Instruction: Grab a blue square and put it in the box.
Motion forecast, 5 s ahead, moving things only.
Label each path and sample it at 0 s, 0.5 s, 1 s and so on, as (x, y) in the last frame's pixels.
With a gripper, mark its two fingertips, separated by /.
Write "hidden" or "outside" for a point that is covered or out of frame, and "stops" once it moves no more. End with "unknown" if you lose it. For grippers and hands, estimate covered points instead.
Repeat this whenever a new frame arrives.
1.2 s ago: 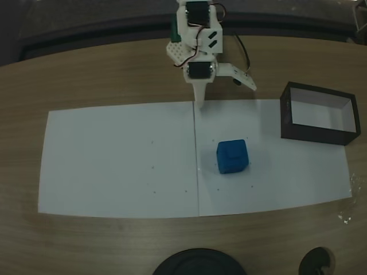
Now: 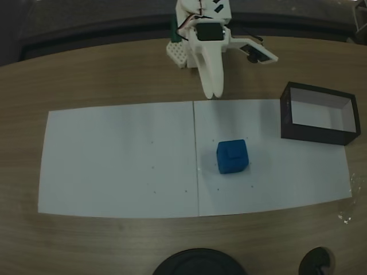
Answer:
blue cube: (232, 156) (232, 156) (232, 156) (265, 120) (306, 74) (321, 81) (331, 91) (321, 115) (316, 116) stops
white robot gripper: (209, 98)/(218, 97) (232, 126)/(245, 150) (232, 144)/(243, 168) (258, 113)/(276, 129) (291, 71)/(320, 79) (310, 80)/(333, 84) (324, 89)/(345, 90) (318, 92)/(344, 95) (293, 63)/(300, 63) (229, 55)/(233, 57) (191, 50)/(192, 53)

